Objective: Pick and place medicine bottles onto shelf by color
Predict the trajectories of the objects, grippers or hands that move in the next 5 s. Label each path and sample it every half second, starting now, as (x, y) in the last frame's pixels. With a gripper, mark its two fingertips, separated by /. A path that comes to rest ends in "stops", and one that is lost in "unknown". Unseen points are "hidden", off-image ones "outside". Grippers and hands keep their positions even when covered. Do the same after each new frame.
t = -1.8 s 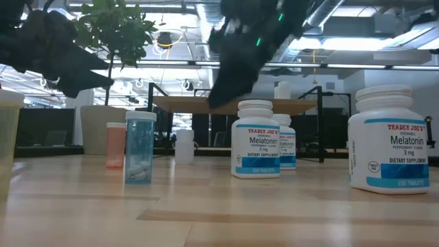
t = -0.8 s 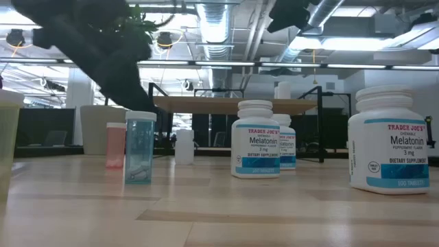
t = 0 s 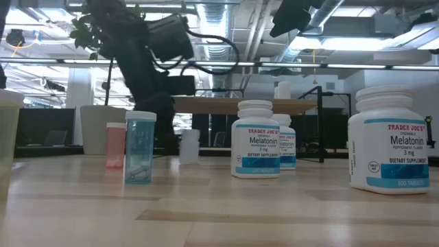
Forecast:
small white bottle: (189, 147) (216, 148) stops
robot's left gripper: (177, 151)/(177, 152) (205, 137)/(205, 139) (165, 117)/(163, 118) (116, 93)/(113, 92) (122, 65)/(119, 62) (117, 68)/(113, 66) stops
robot's right gripper: (275, 23)/(273, 36) (275, 23)/(273, 36) (278, 13)/(276, 27) (257, 60)/(258, 68) (244, 60)/(247, 68) (228, 105)/(232, 108) (219, 116)/(225, 116) (216, 113)/(221, 113) (216, 115)/(225, 115) (213, 133)/(223, 131) (211, 146)/(221, 142)

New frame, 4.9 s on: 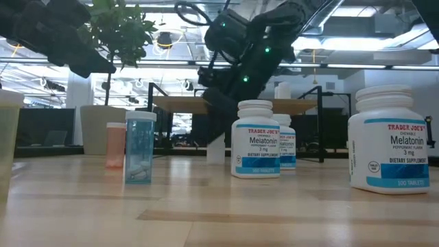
small white bottle: (216, 148) (216, 148) (214, 142) (226, 126) (260, 100) (293, 74) (298, 82) (290, 89) stops
robot's right gripper: (209, 145)/(219, 142) (209, 144)/(219, 141) (212, 143)/(218, 142) (222, 87)/(225, 90) (285, 63)/(288, 64) (307, 47)/(310, 49) (292, 75)/(297, 77) (285, 85)/(290, 87) (284, 78)/(292, 82) (280, 44)/(286, 51) (291, 17)/(290, 30)

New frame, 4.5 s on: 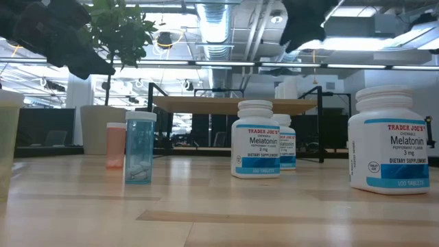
melatonin bottle with blue label: (279, 143) (279, 143) (279, 143) (279, 143) (279, 143) (279, 143) (284, 143) (292, 143) (294, 154) stops
robot's right gripper: (280, 44)/(286, 51) (291, 17)/(290, 30) outside/(294, 13) (307, 2)/(299, 21) (317, 44)/(301, 57) (289, 79)/(282, 86) (287, 98)/(274, 100) (282, 123)/(271, 120) (286, 122)/(275, 120) (317, 84)/(307, 87) (336, 42)/(330, 51)

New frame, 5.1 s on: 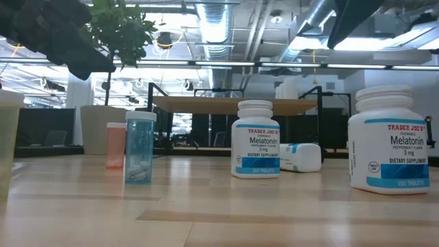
robot's right gripper: (337, 39)/(330, 48) (335, 31)/(328, 42) (334, 31)/(327, 42) (334, 30)/(326, 41) (316, 47)/(320, 57) (300, 84)/(308, 94) (297, 134)/(307, 136) (283, 137)/(298, 139) (278, 153)/(293, 153) (283, 162)/(298, 161) (284, 163)/(296, 162)

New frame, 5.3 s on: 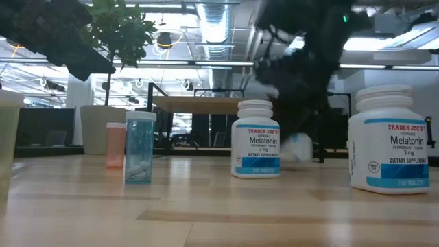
melatonin bottle with blue label: (288, 147) (262, 50) hidden (292, 8) (271, 43) (250, 45) (228, 26) (206, 8) (197, 0) stops
robot's left gripper: (115, 71)/(112, 67) (115, 71)/(112, 67) (115, 71)/(112, 67) (115, 71)/(112, 67) (115, 71)/(111, 68) (122, 62)/(119, 59) (157, 43)/(158, 39) (162, 4)/outside outside outside outside
robot's right gripper: (274, 146)/(283, 146) (252, 46)/(261, 56) outside (267, 1)/(284, 10) (252, 42)/(269, 46) (250, 49)/(267, 50) outside outside outside outside outside

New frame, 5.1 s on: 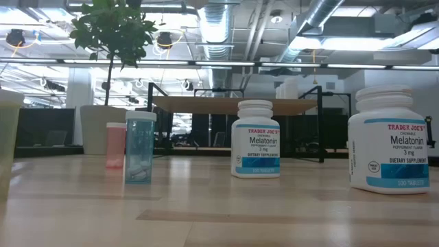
melatonin bottle with blue label: (197, 0) (197, 0) (197, 0) (197, 0) (196, 10) (222, 36) (217, 73) (217, 77) (217, 81) (217, 86) (217, 86)
robot's left gripper: outside outside outside outside outside outside (143, 13)/(142, 9) stops
robot's right gripper: outside outside outside outside outside/(204, 7) (212, 34)/(229, 36) (208, 68)/(224, 69) (207, 78)/(223, 79) (207, 85)/(224, 86) stops

